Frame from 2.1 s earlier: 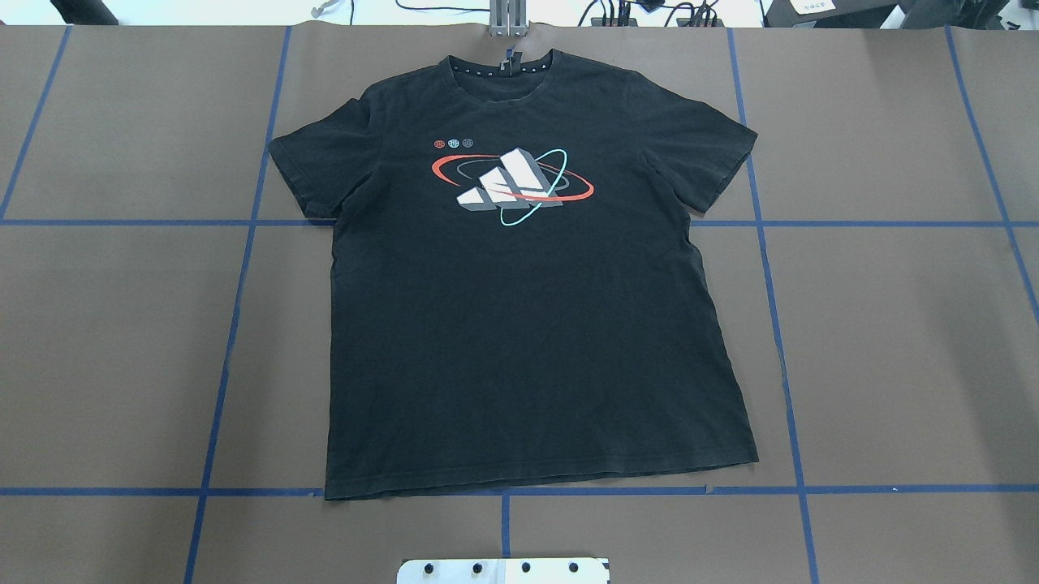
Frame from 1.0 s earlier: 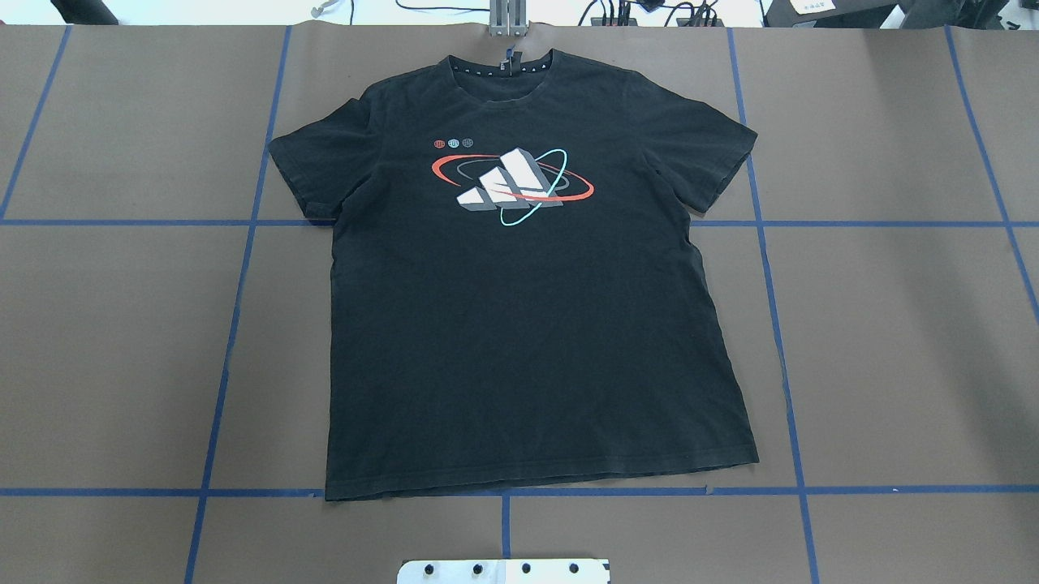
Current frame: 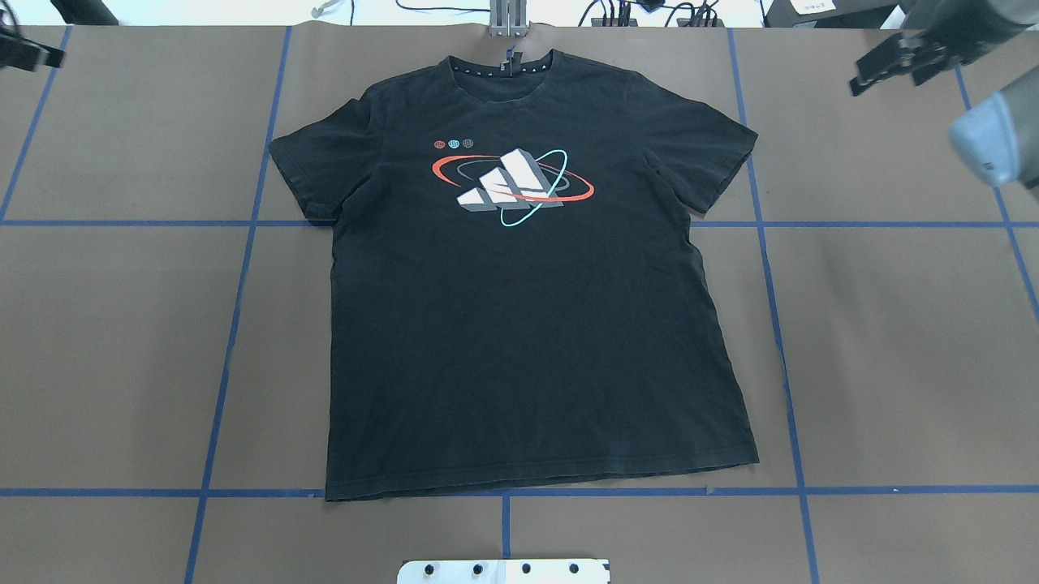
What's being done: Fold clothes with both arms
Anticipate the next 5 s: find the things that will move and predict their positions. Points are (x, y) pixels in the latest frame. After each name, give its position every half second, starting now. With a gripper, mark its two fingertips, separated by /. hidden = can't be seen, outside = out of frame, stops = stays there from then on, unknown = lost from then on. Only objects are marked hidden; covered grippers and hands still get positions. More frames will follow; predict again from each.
robot's left gripper: (65, 35)/(119, 68) (147, 59)/(200, 87) (150, 59)/(203, 87) (150, 58)/(203, 87) (150, 58)/(203, 86) (149, 59)/(202, 87) (149, 60)/(202, 88) (149, 60)/(203, 86) (193, 96)/(245, 111) (238, 129)/(279, 133) (258, 128)/(291, 130)
robot's right gripper: (810, 92)/(866, 84) (746, 112)/(796, 108) (728, 132)/(771, 127) (729, 135)/(763, 131) (749, 136)/(750, 136) (691, 111)/(692, 111) (589, 107)/(590, 108) (548, 109)/(571, 113) (588, 93)/(645, 94) (681, 105)/(739, 96) (702, 108)/(759, 98)

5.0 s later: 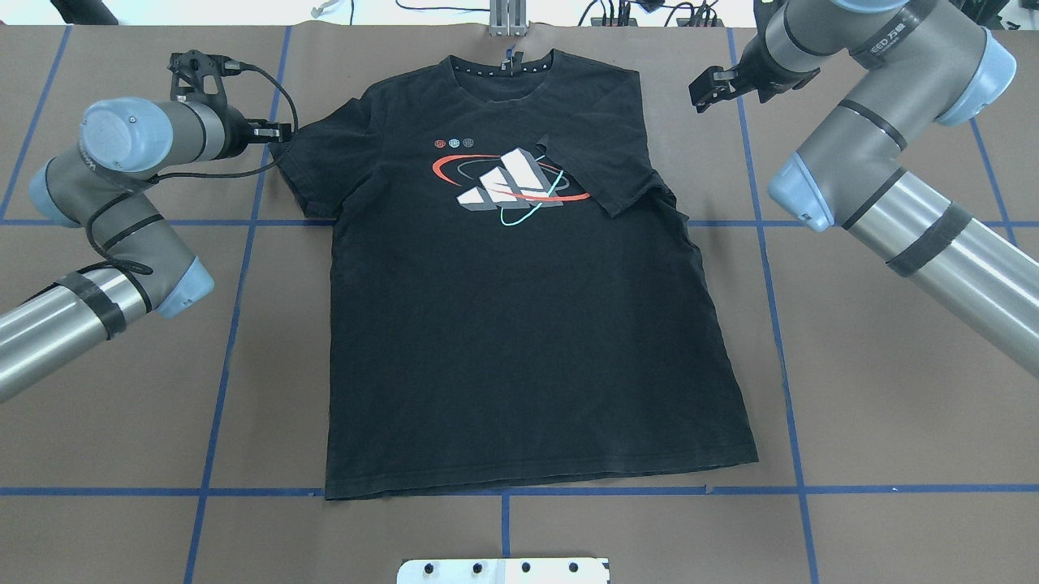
robot's left gripper: (258, 128)/(290, 130) (266, 134)/(293, 136) (265, 138)/(290, 140) (269, 139)/(286, 140) (287, 134)/(288, 134) (329, 125)/(329, 125) (413, 119)/(413, 119) (428, 117)/(430, 116) (360, 160)/(413, 153) (360, 309)/(421, 310) (330, 427)/(390, 426)
robot's right gripper: (701, 108)/(759, 98) (703, 109)/(760, 99) (700, 107)/(758, 98) (700, 107)/(757, 98) (699, 106)/(757, 97) (699, 106)/(756, 96) (697, 106)/(755, 97) (692, 108)/(750, 99) (665, 154)/(725, 151) (691, 274)/(754, 273) (748, 362)/(811, 359)

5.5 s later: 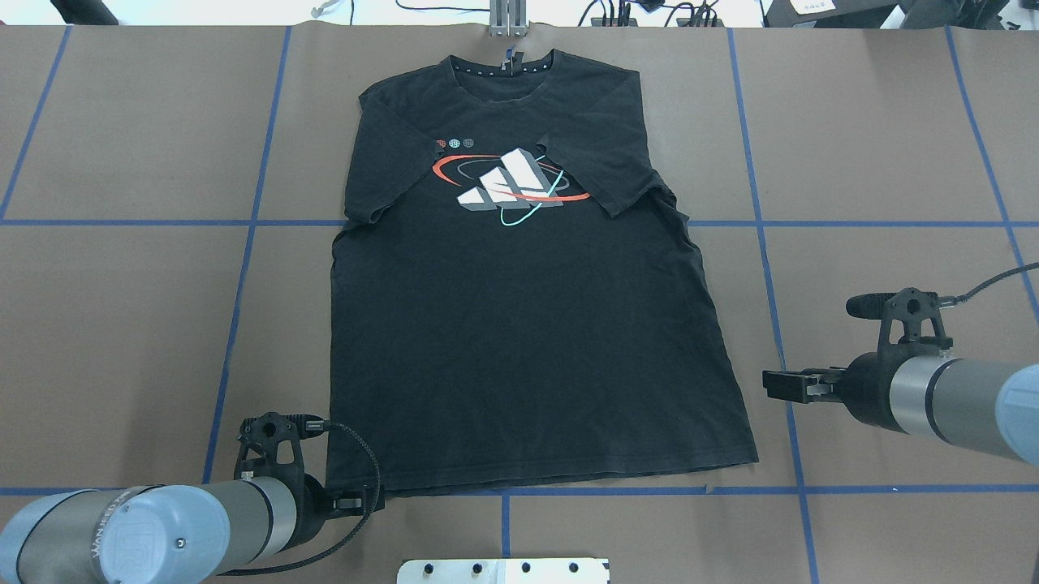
robot's left gripper: (321, 495)/(379, 492) (325, 500)/(371, 497) (322, 495)/(362, 492) (325, 494)/(355, 492) (340, 488)/(341, 488) stops
robot's right gripper: (766, 378)/(828, 374) (766, 377)/(828, 374) (765, 378)/(826, 374) (764, 379)/(826, 375) (765, 384)/(827, 379) (769, 421)/(829, 418) (741, 431)/(784, 429) (736, 441)/(770, 439) (740, 449)/(761, 447) (741, 452)/(758, 451) (751, 453)/(753, 453)

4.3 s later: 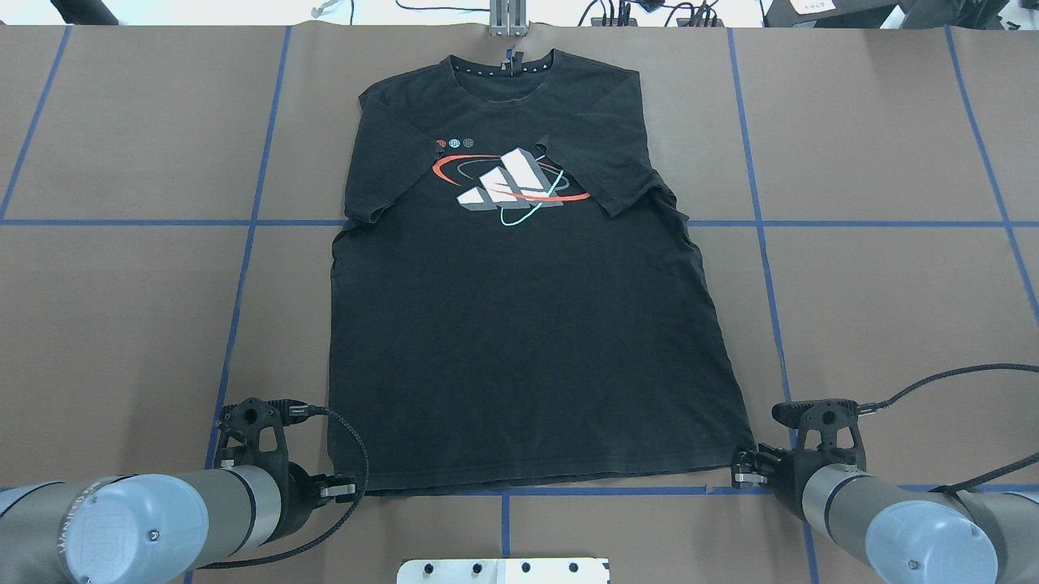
black printed T-shirt: (523, 286) (523, 286) (523, 286) (521, 311) (523, 377) (520, 359) (513, 321) (510, 299) (508, 290) (505, 281) (509, 274)
robot's left gripper: (342, 483)/(343, 483) (343, 483)/(344, 483) (340, 484)/(341, 484) (326, 516)/(327, 516) outside (310, 457)/(311, 456) (303, 301)/(304, 301) (298, 228)/(299, 228) (317, 193)/(318, 193) (320, 186)/(321, 186) (320, 185)/(321, 185)
robot's right gripper: (740, 451)/(760, 449) (746, 453)/(757, 452) (746, 449)/(747, 449) (772, 475)/(774, 475) (808, 582)/(809, 582) (768, 419)/(770, 419) (723, 291)/(724, 292) (702, 220)/(703, 220) (682, 195)/(683, 195) (695, 187)/(697, 187) (716, 175)/(717, 175)

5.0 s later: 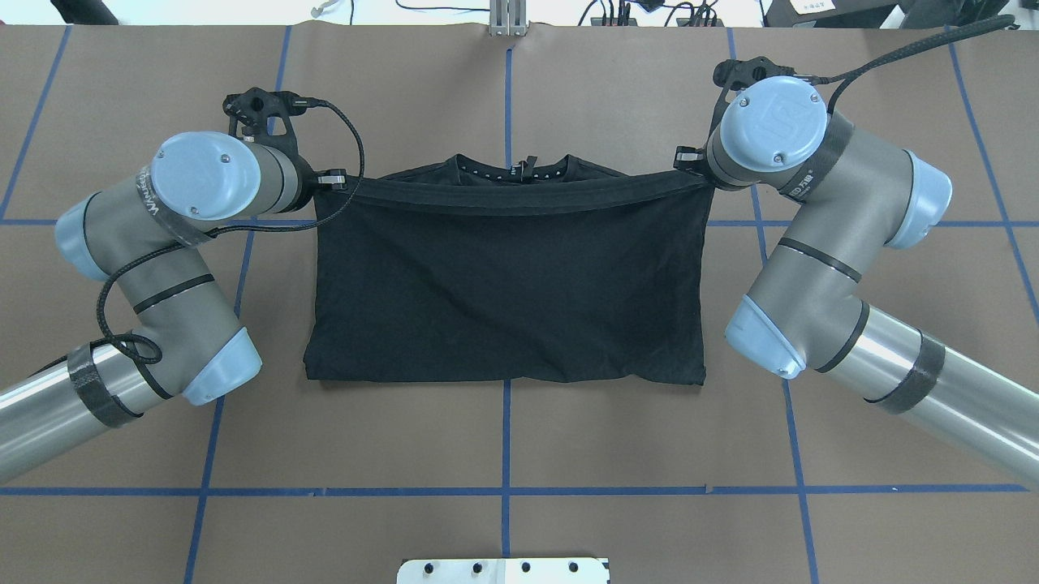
black printed T-shirt: (508, 274) (516, 271) (514, 275) (513, 276) (513, 276) (513, 276) (513, 274) (477, 258) (434, 232) (396, 205) (395, 206)
robot's left gripper: (320, 185)/(321, 185) (324, 182)/(325, 182) (308, 185)/(342, 188) (278, 241)/(335, 249) (297, 328)/(351, 334) (316, 353)/(356, 356) (330, 353)/(332, 353) (275, 270)/(276, 271) (248, 126)/(249, 127) (222, 69)/(246, 79) (151, 62)/(205, 82)
robot's right gripper: (715, 175)/(716, 175) (724, 164)/(726, 164) (689, 156)/(730, 160) (681, 161)/(746, 164) (678, 164)/(744, 167) (678, 164)/(744, 167) (674, 167)/(740, 170) (656, 178)/(721, 179) (649, 184)/(713, 185) (625, 197)/(688, 201) (528, 190)/(586, 200)

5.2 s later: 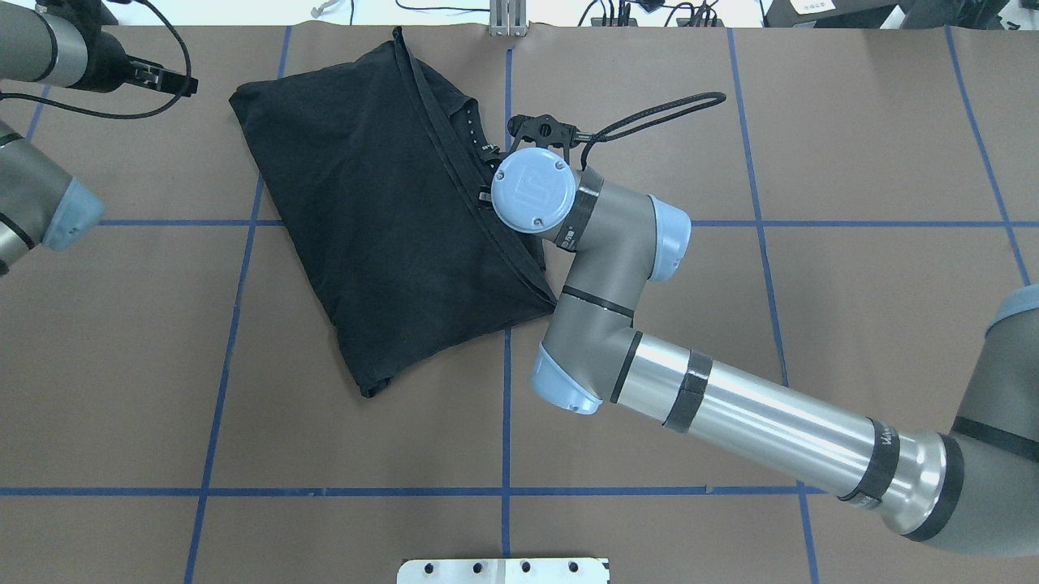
robot's right gripper: (503, 204)/(559, 215) (503, 237)/(548, 245) (507, 244)/(545, 250) (521, 249)/(538, 252) (544, 241)/(549, 242) (568, 253)/(568, 253) (540, 249)/(542, 250) (509, 212)/(551, 215) (505, 201)/(549, 205) (512, 202)/(543, 205) (525, 202)/(526, 202)

